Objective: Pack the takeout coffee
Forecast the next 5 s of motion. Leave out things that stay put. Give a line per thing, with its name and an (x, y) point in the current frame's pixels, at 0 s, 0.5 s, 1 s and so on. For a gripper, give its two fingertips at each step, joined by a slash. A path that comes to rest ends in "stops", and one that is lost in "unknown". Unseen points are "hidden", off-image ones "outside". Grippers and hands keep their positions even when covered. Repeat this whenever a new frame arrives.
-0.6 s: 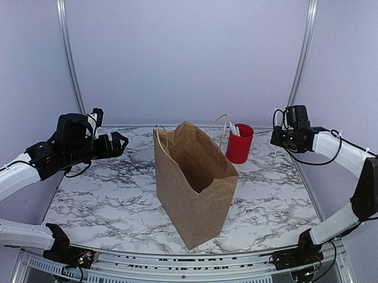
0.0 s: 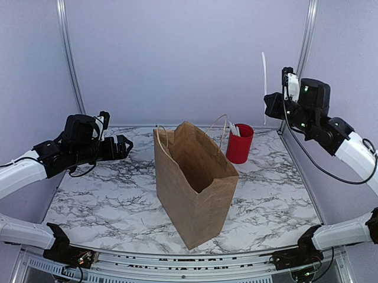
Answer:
white wrapped straw: (265, 88) (232, 99) (200, 110) hidden hidden hidden hidden hidden hidden hidden hidden
robot's left gripper: (111, 147)/(132, 145) (111, 147)/(132, 145) (111, 147)/(132, 144) (111, 147)/(132, 144) (111, 147)/(132, 144) (106, 143)/(128, 139) (93, 135)/(117, 131) (82, 154)/(104, 148) (71, 158)/(93, 152) (64, 165)/(85, 159) (70, 158)/(90, 155)
robot's right gripper: (265, 98)/(265, 98) (236, 80)/(237, 80) (191, 109)/(194, 109) (190, 119)/(194, 117) (183, 111)/(207, 104) (211, 78)/(240, 76) (279, 117)/(301, 124) (289, 160)/(308, 167) (288, 157)/(308, 163) (282, 154)/(302, 157) (281, 154)/(302, 158)

